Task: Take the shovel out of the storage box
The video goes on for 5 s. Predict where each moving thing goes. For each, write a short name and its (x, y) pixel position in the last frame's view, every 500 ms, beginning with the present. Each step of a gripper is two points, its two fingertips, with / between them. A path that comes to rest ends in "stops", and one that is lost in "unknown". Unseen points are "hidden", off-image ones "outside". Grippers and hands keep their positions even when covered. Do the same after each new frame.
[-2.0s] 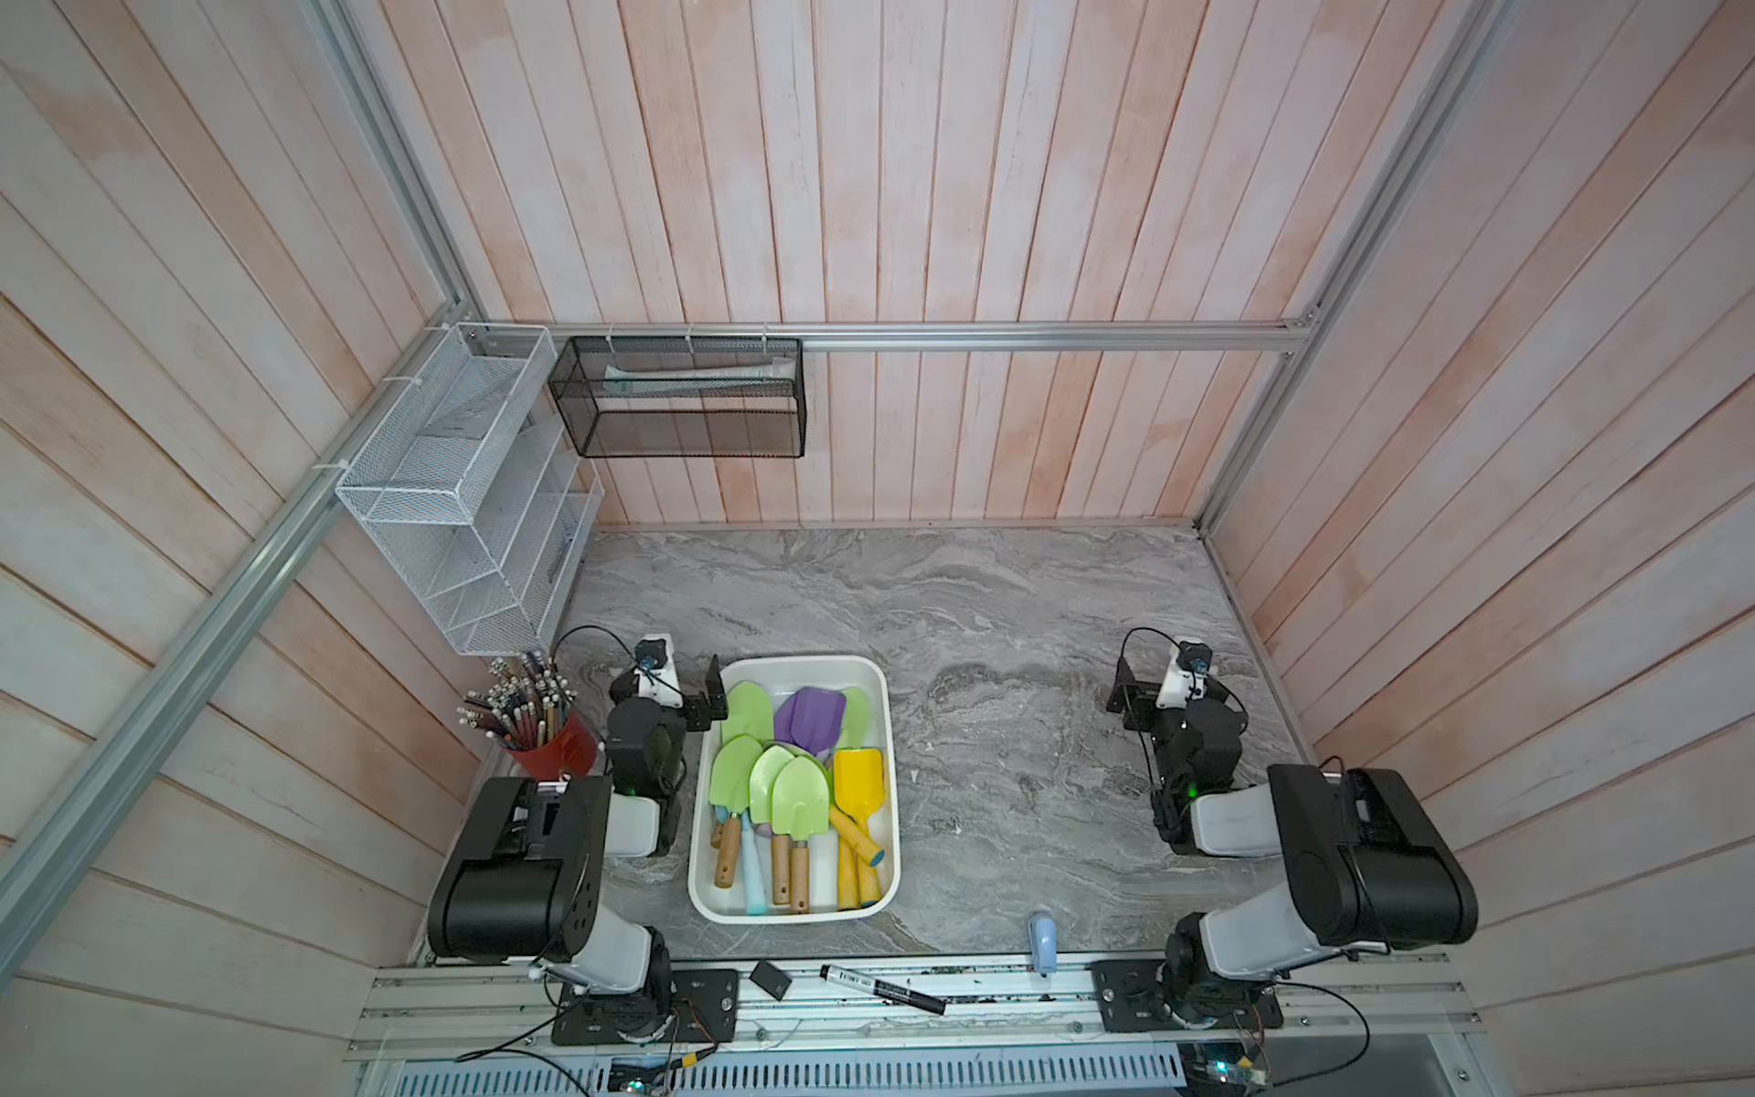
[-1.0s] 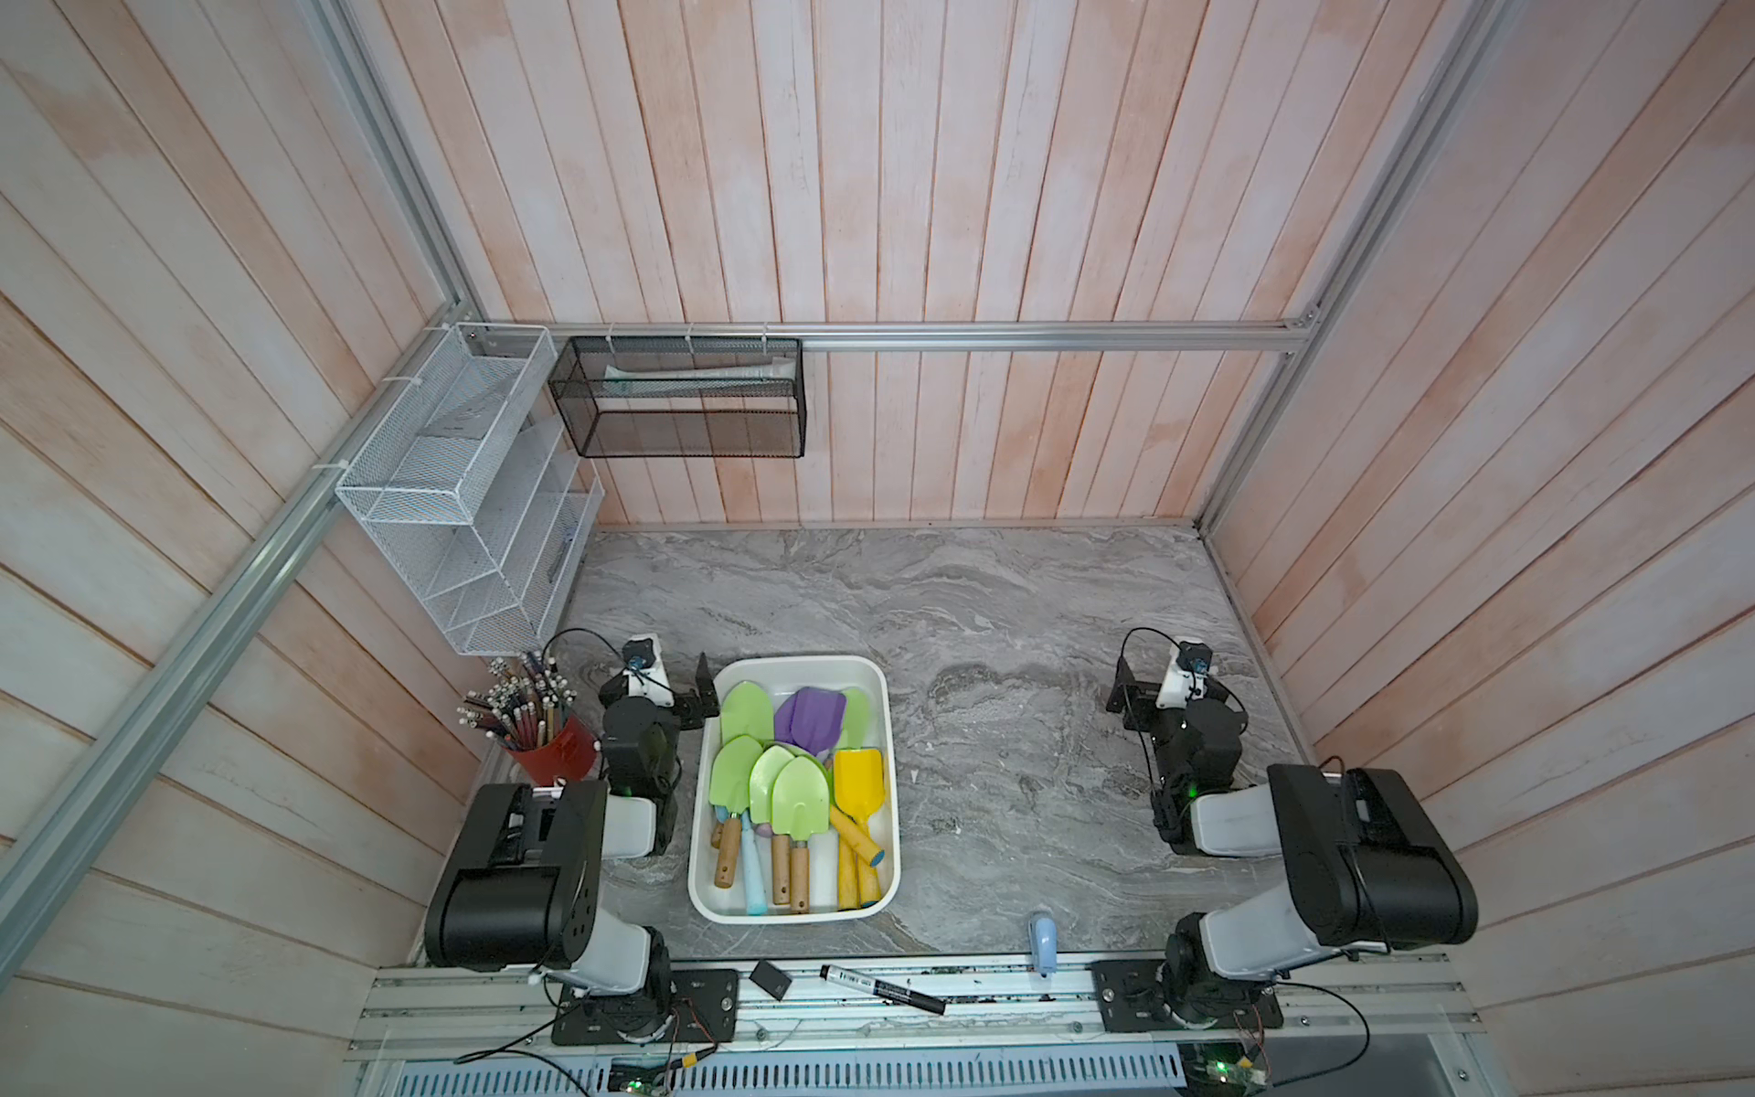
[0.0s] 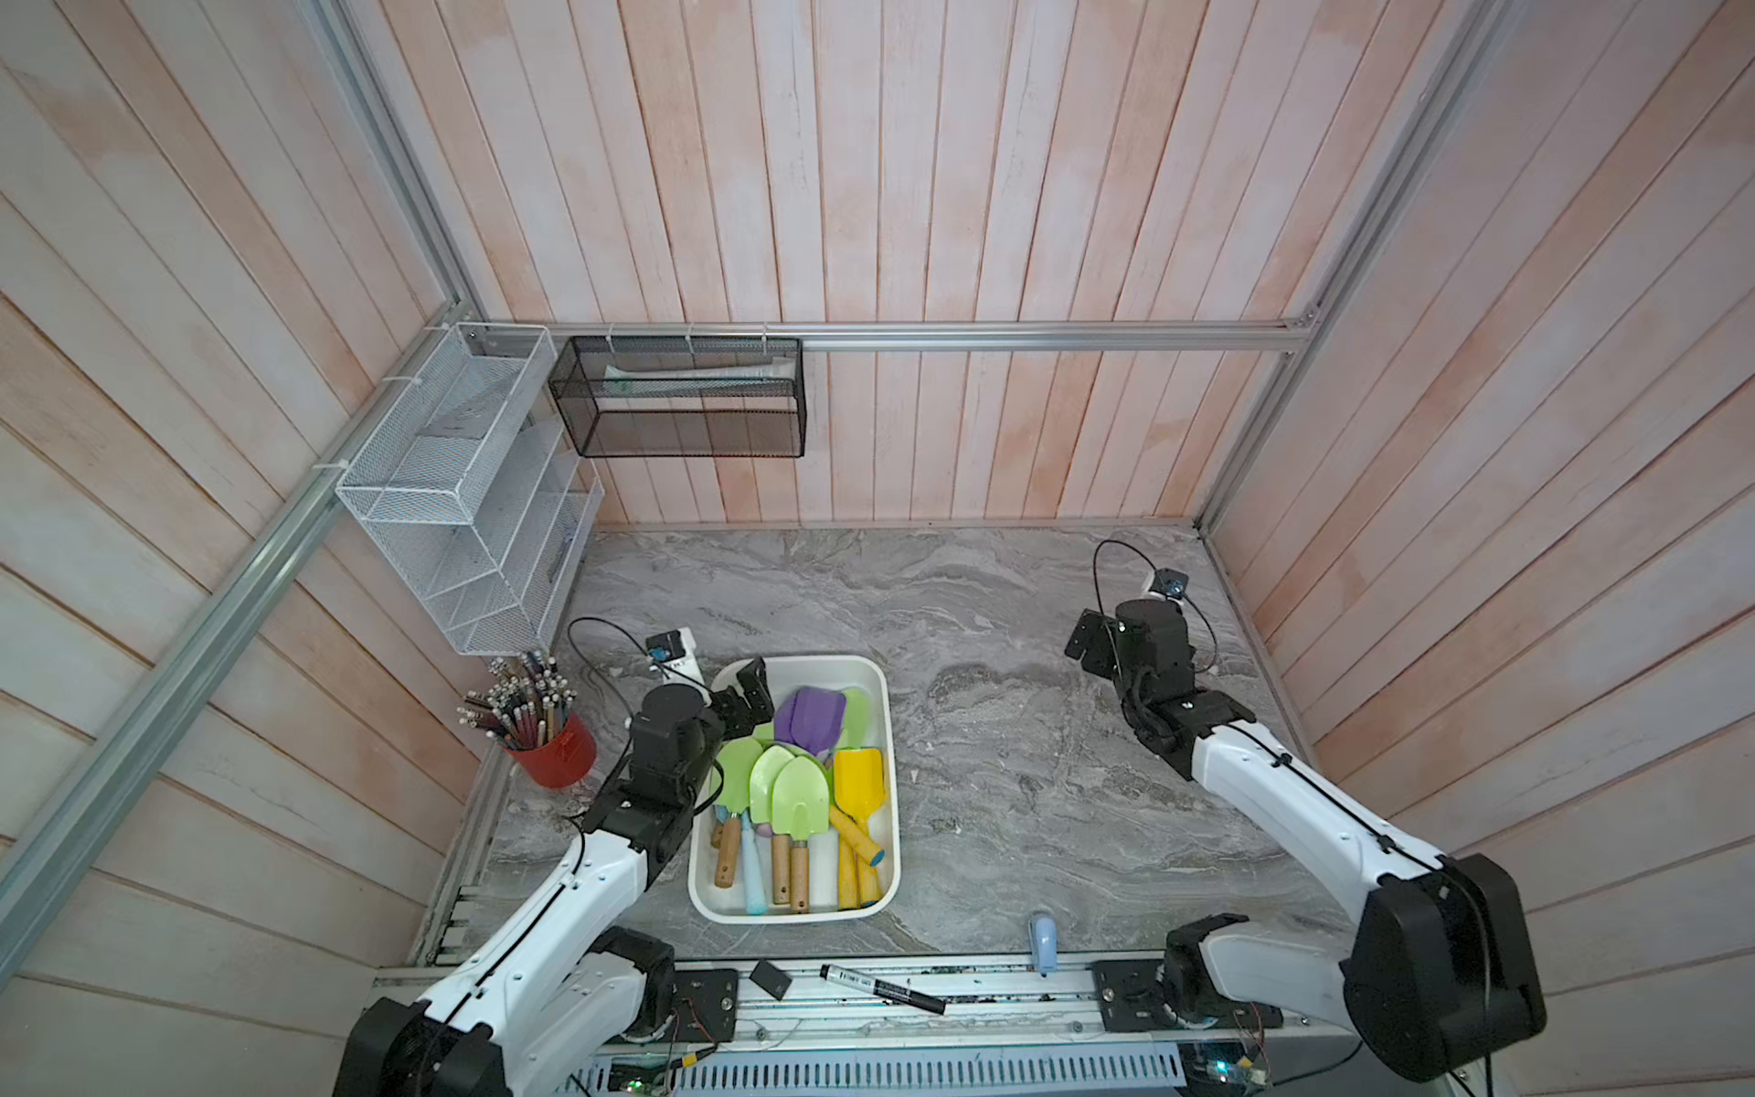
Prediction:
green shovel with wooden handle: (801, 820) (801, 820) (801, 820) (801, 820) (800, 819) (799, 818) (798, 806) (801, 748) (803, 689) (835, 643) (845, 636)
robot's left gripper: (697, 678)/(761, 662) (783, 752)/(830, 747) (807, 832)/(847, 826) (788, 846)/(825, 839) (789, 851)/(822, 844) (790, 854)/(822, 849) (791, 850)/(809, 847) (808, 826)/(825, 825) (813, 716)/(824, 711) (854, 668)/(859, 665) (863, 656)/(866, 654)
robot's right gripper: (1087, 617)/(1153, 641) (1028, 681)/(1089, 691) (1019, 701)/(1079, 708) (1020, 715)/(1078, 723) (1017, 719)/(1074, 728) (1016, 725)/(1072, 734) (1016, 729)/(1071, 738) (1016, 726)/(1071, 735) (986, 699)/(1026, 701) (922, 703)/(936, 702) (878, 698)/(880, 697)

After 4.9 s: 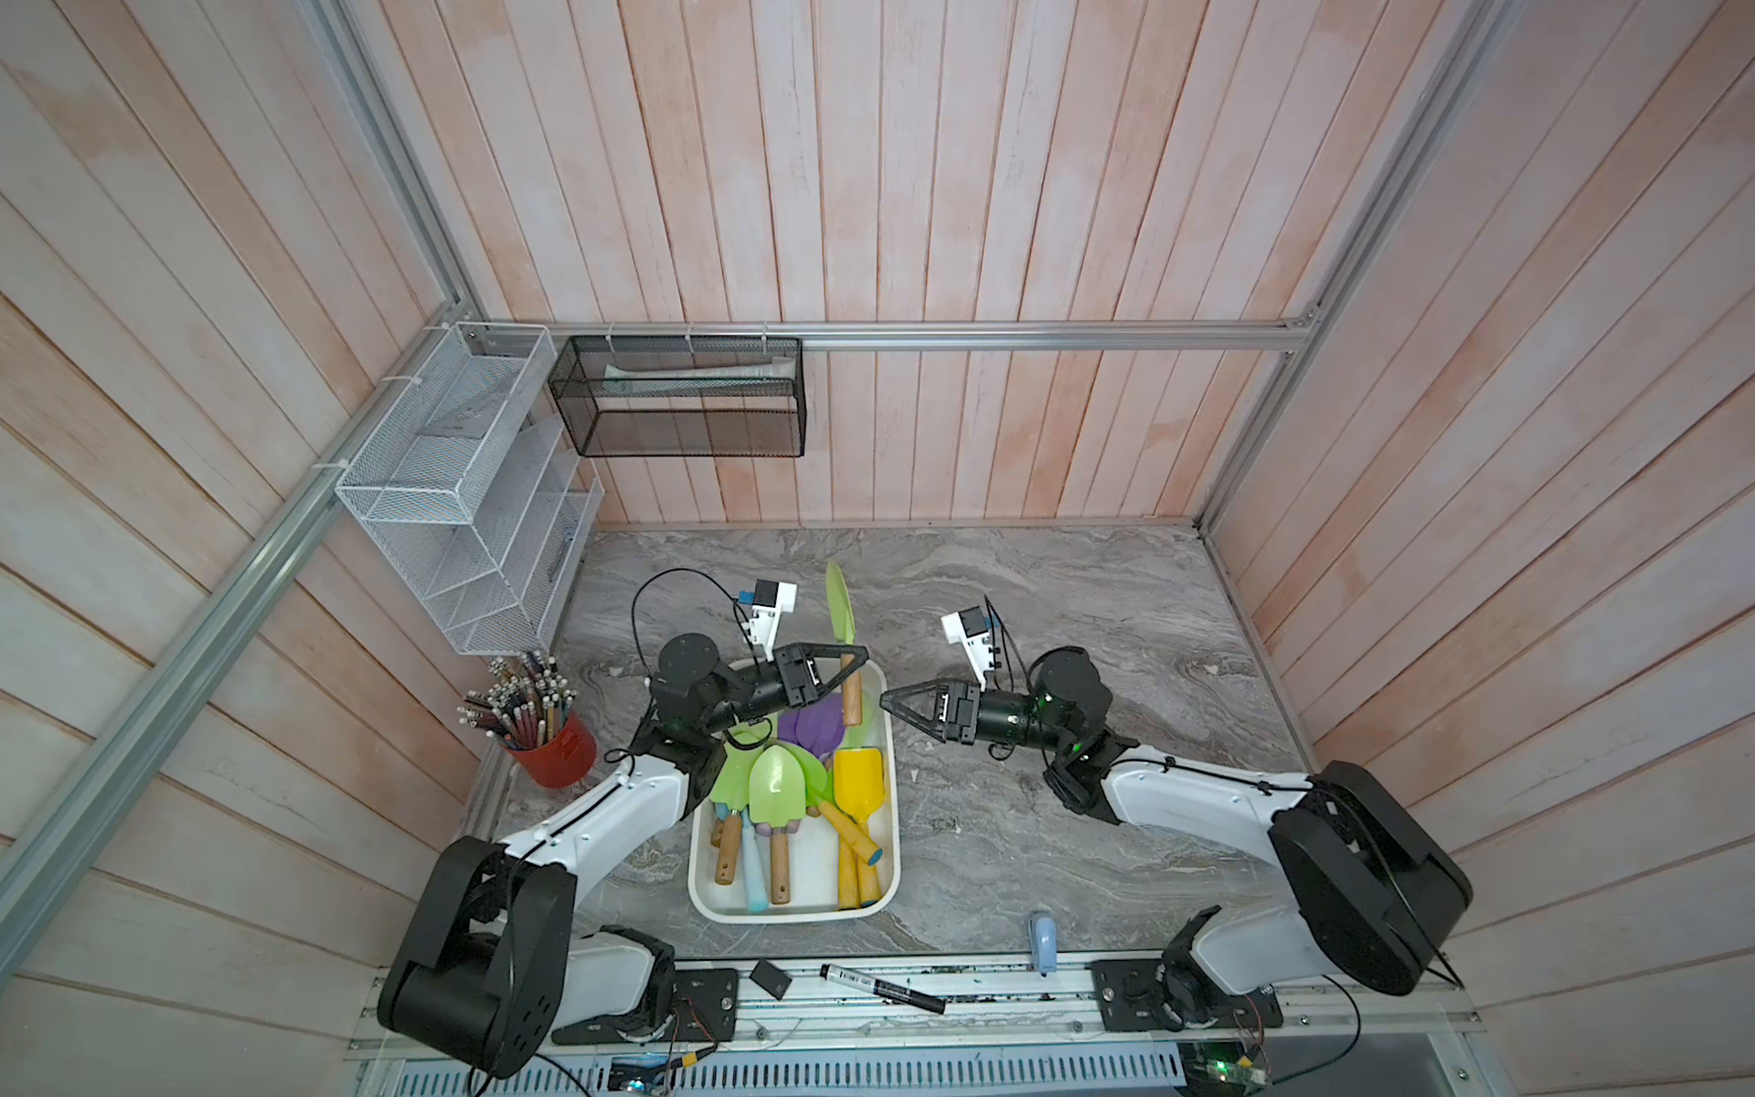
green shovel with wooden handle: (845, 636) (845, 636) (840, 636) (834, 631) (845, 625) (904, 583) (919, 574) (901, 566) (883, 579) stops
robot's left gripper: (863, 656)/(866, 654) (864, 654)/(866, 652) (860, 652)/(861, 649) (857, 646)/(859, 643) (849, 653)/(855, 644) (808, 664)/(835, 656) (792, 732)/(828, 726) (783, 764)/(819, 758) stops
robot's right gripper: (882, 700)/(885, 699) (854, 703)/(851, 702) (845, 689)/(842, 692) (836, 687)/(832, 689) (843, 682)/(841, 684) (896, 631)/(903, 634) (918, 618)/(931, 619) (896, 607)/(909, 607) (878, 616)/(891, 616) stops

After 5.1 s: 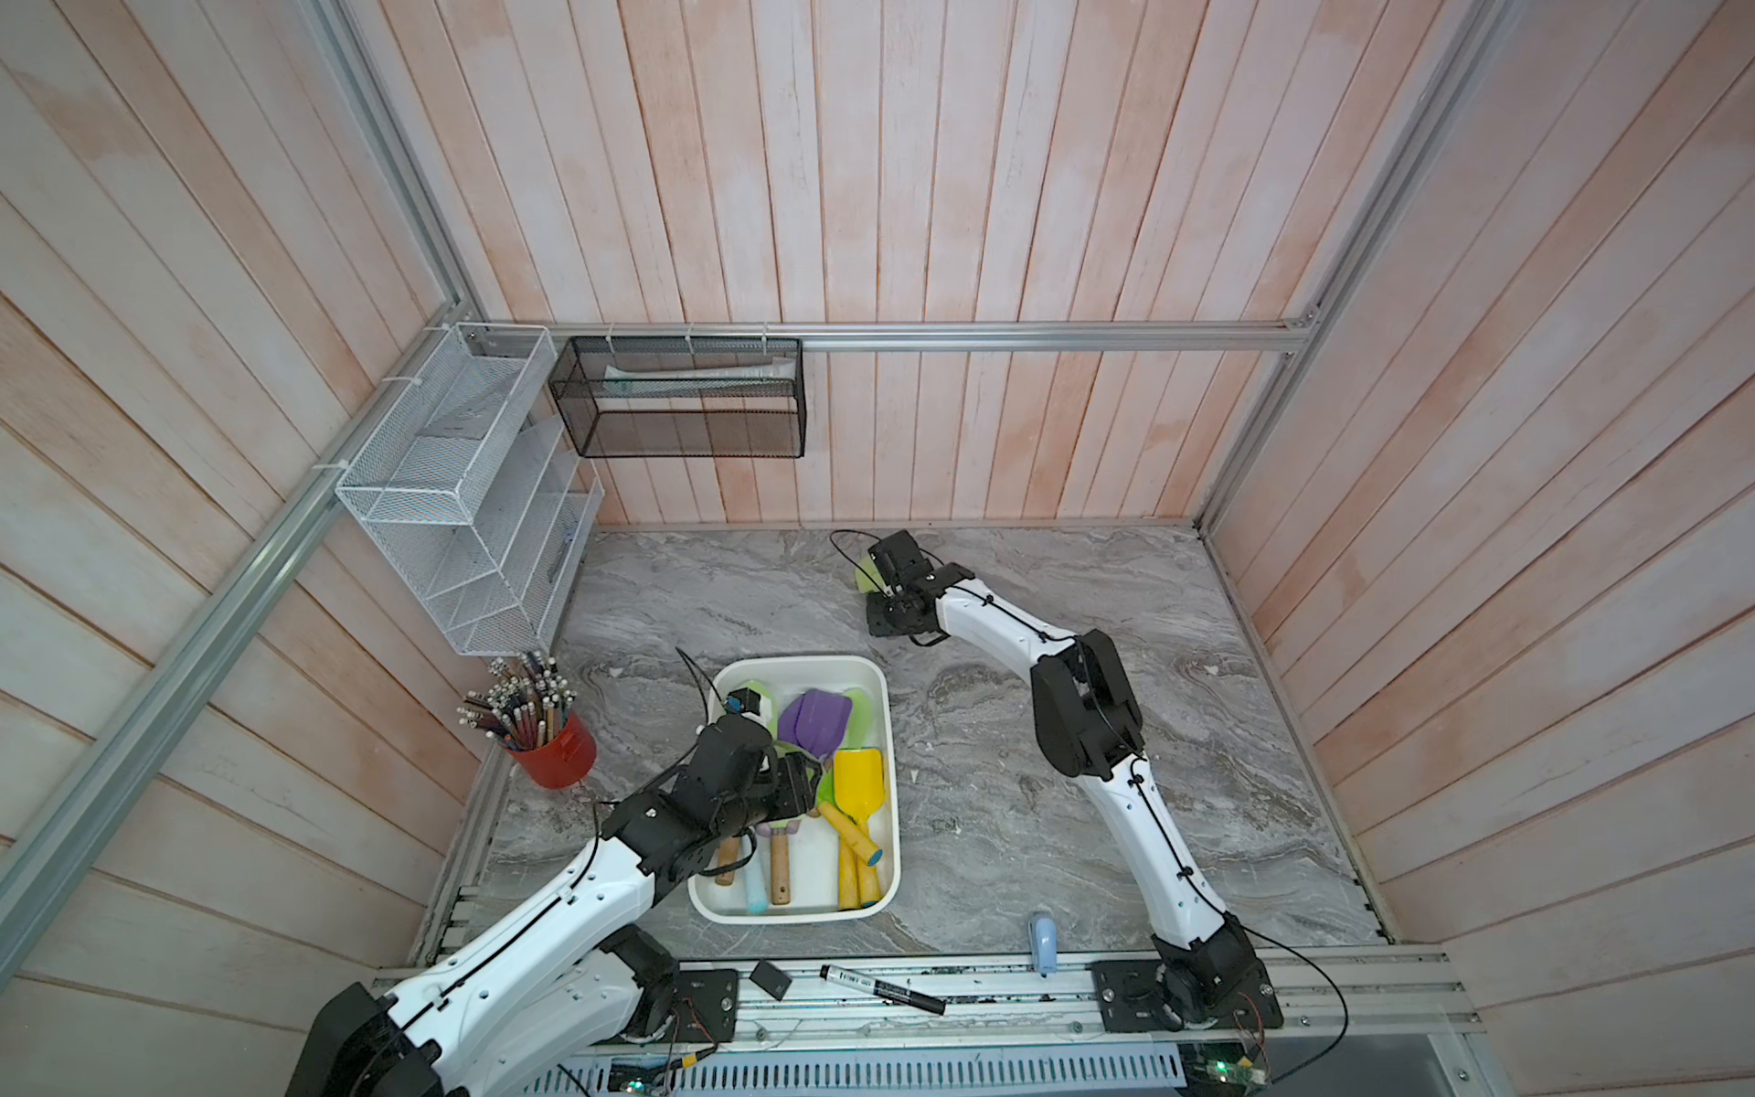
pale green shovel with wooden handle: (776, 815) (776, 815) (776, 815) (776, 815) (776, 815) (777, 814) (785, 783) (800, 709) (808, 657) stops
robot's left gripper: (783, 777)/(820, 770) (780, 794)/(818, 788) (773, 840)/(814, 839) (767, 843)/(802, 839) (771, 848)/(802, 844) (775, 869)/(794, 866) (795, 843)/(811, 840) (805, 734)/(817, 729) (831, 701)/(836, 697) stops
robot's right gripper: (873, 621)/(891, 620) (876, 607)/(901, 604) (908, 601)/(938, 600) (927, 642)/(952, 640) (928, 642)/(950, 640) (927, 641)/(949, 640) (930, 638)/(952, 637) (922, 644)/(944, 643) (869, 661)/(878, 663) (837, 667)/(840, 667) (826, 671)/(827, 672)

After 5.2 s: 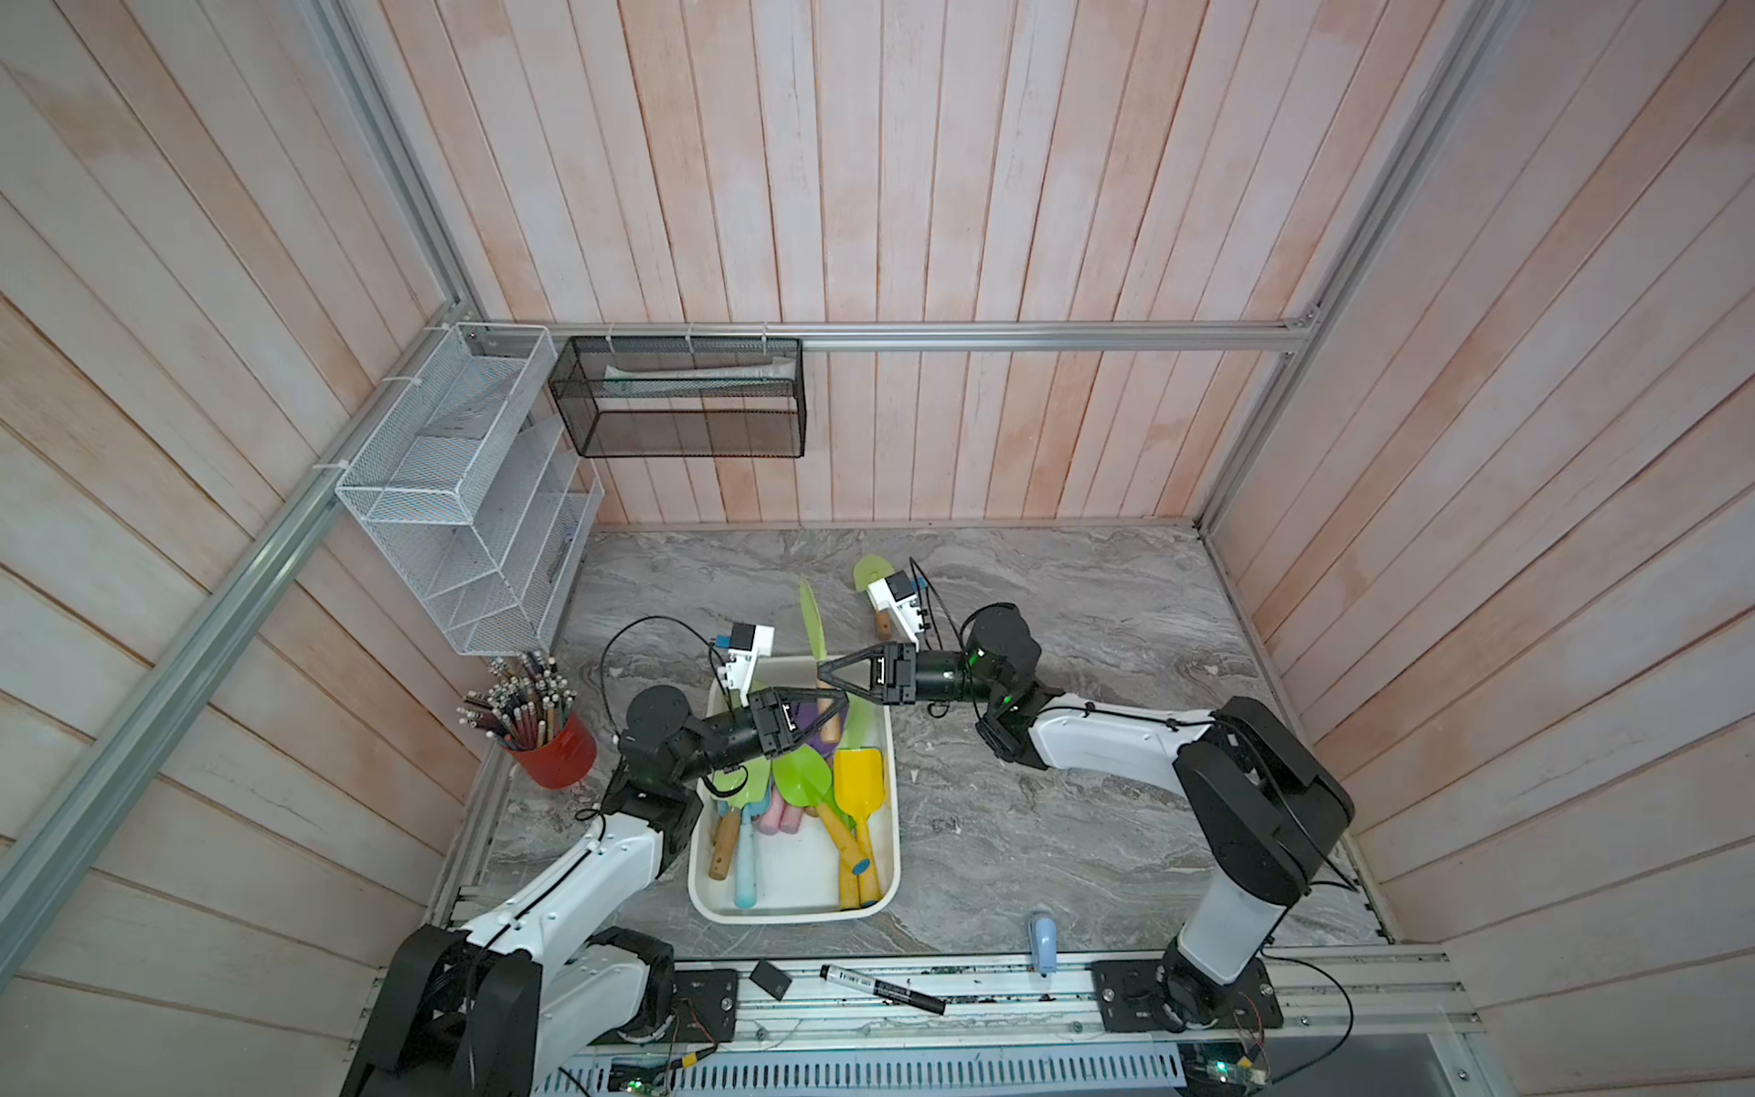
pale green shovel with wooden handle: (817, 655) (819, 658) (855, 627) (895, 591) (930, 590) stops
robot's left gripper: (844, 700)/(845, 697) (847, 702)/(848, 700) (830, 714)/(844, 707) (806, 751)/(837, 742) (819, 780)/(853, 773) (821, 789)/(855, 781) (823, 802)/(857, 794) (824, 808)/(860, 800) (827, 812)/(864, 805) (820, 826)/(860, 818) (822, 853)/(866, 847)
robot's right gripper: (819, 674)/(818, 675) (815, 675)/(815, 676) (845, 644)/(847, 646) (886, 596)/(897, 597) (922, 608)/(935, 608) (915, 602)/(928, 603) (917, 596)/(929, 596) (915, 591)/(928, 591) (911, 594)/(926, 594) (912, 594)/(937, 595) (947, 582)/(979, 584)

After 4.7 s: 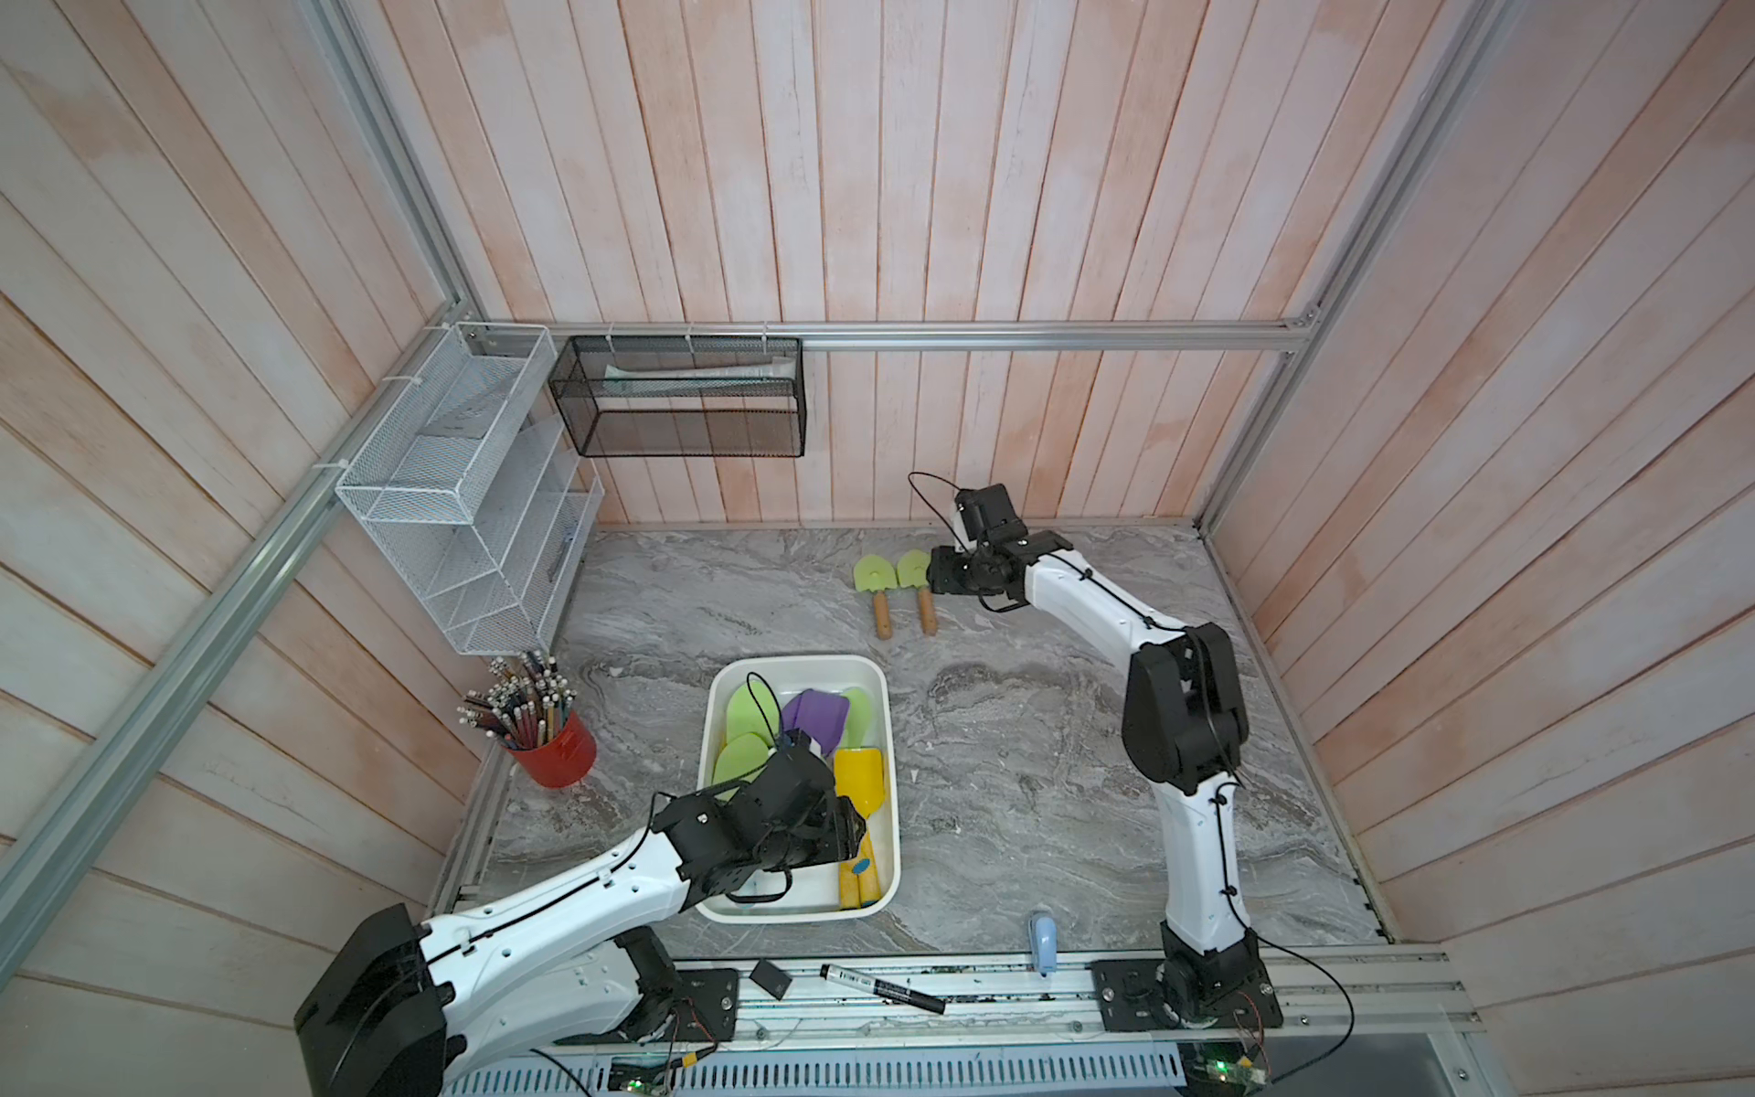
green shovel with yellow handle: (817, 804) (816, 801) (815, 798) (811, 784) (793, 725) (784, 674) (805, 660) (815, 652) (817, 650) (815, 643) (839, 632)
robot's left gripper: (822, 835)/(864, 828) (817, 859)/(860, 855) (800, 865)/(830, 863) (799, 867)/(817, 866) (804, 831)/(822, 829) (796, 739)/(807, 732) (825, 719)/(829, 714) (832, 709)/(833, 704) (833, 705)/(833, 700) (836, 707)/(836, 703) (835, 723)/(839, 712)
robot's right gripper: (926, 576)/(956, 577) (953, 600)/(985, 602) (944, 603)/(975, 604) (938, 603)/(968, 604) (934, 618)/(965, 618) (903, 639)/(931, 642) (857, 656)/(870, 660) (828, 671)/(831, 675) (816, 654)/(815, 659) stops

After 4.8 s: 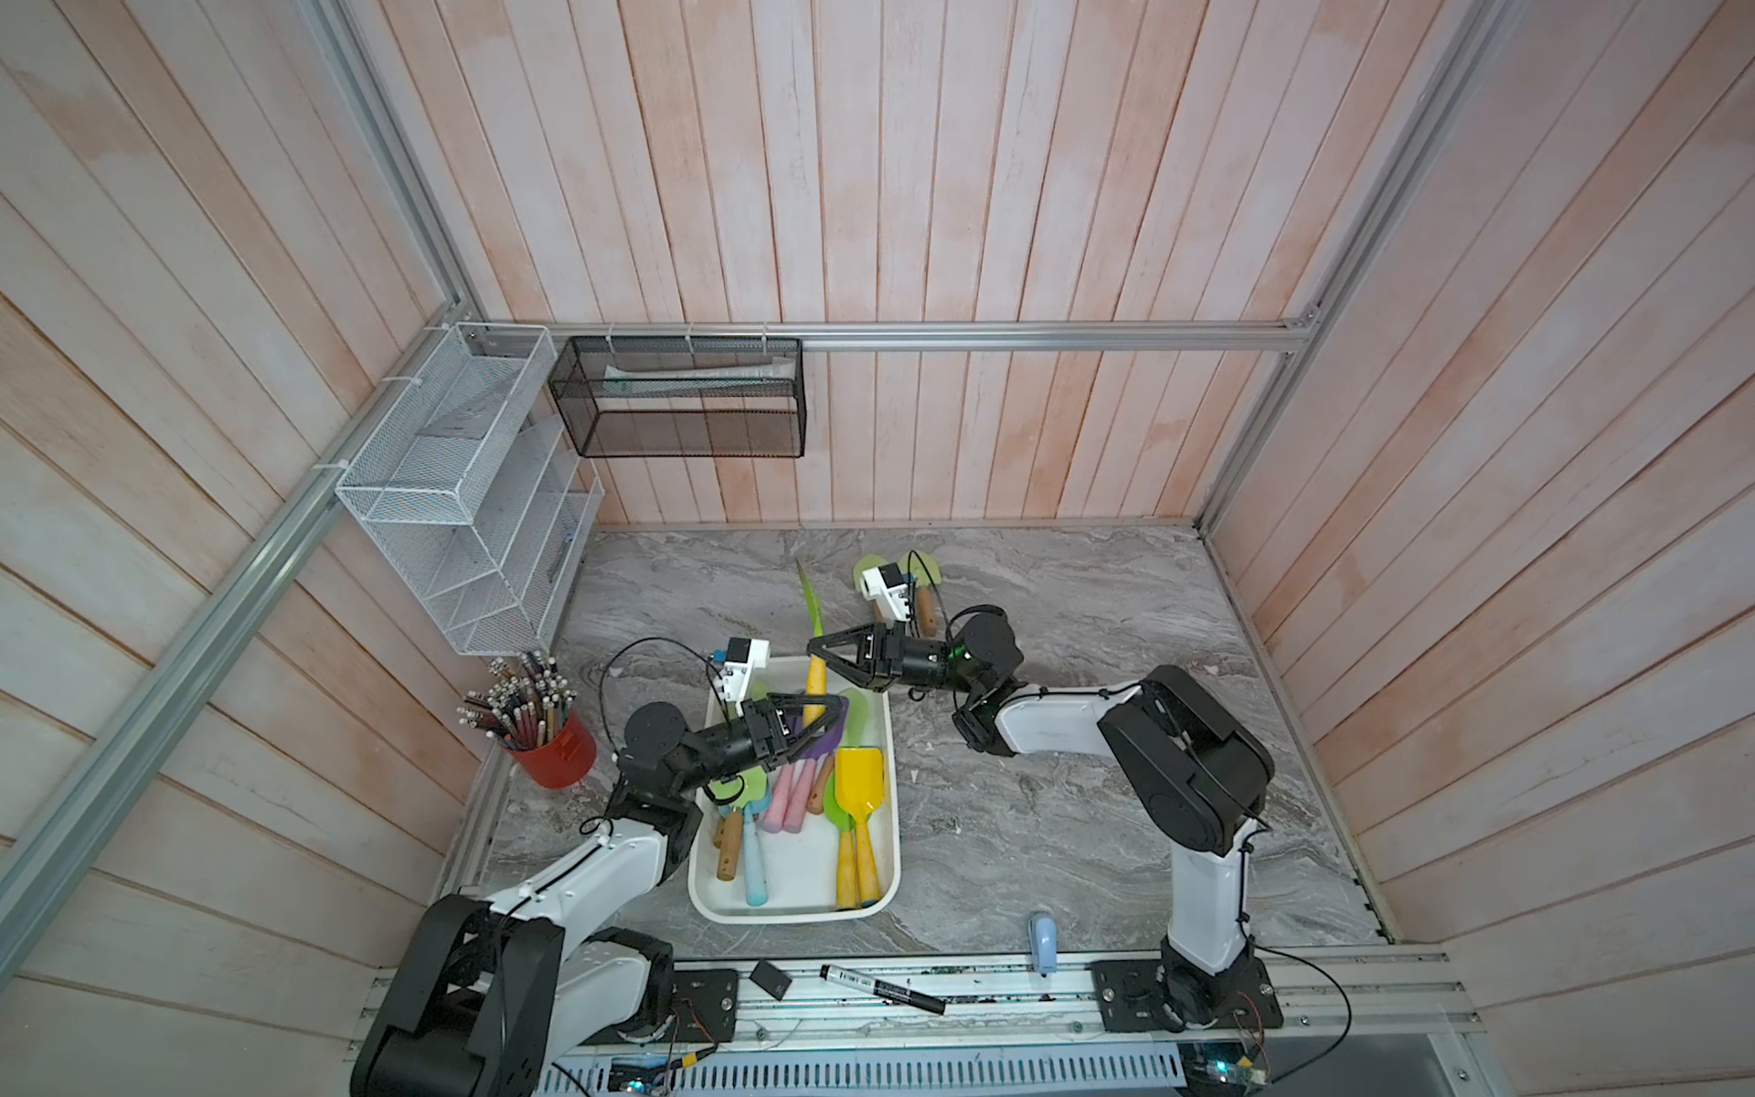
green shovel with yellow handle: (814, 642) (875, 616) (937, 593) (972, 584) (979, 576) (965, 576) stops
robot's left gripper: (839, 712)/(839, 704) (809, 707)/(826, 697) (778, 762)/(813, 754) (750, 769)/(788, 759) (746, 779)/(783, 768) (744, 792)/(781, 780) (742, 802)/(779, 789) (742, 802)/(780, 789) (737, 823)/(777, 813) (715, 837)/(753, 821) (711, 855)/(742, 841)
robot's right gripper: (809, 647)/(807, 651) (862, 623)/(863, 626) (932, 593)/(940, 595) (970, 585)/(980, 586) (972, 578)/(981, 579) (959, 578)/(968, 578) (949, 583)/(961, 583) (950, 584)/(973, 585) (963, 566)/(990, 568) (948, 616)/(974, 616) (944, 619)/(970, 618)

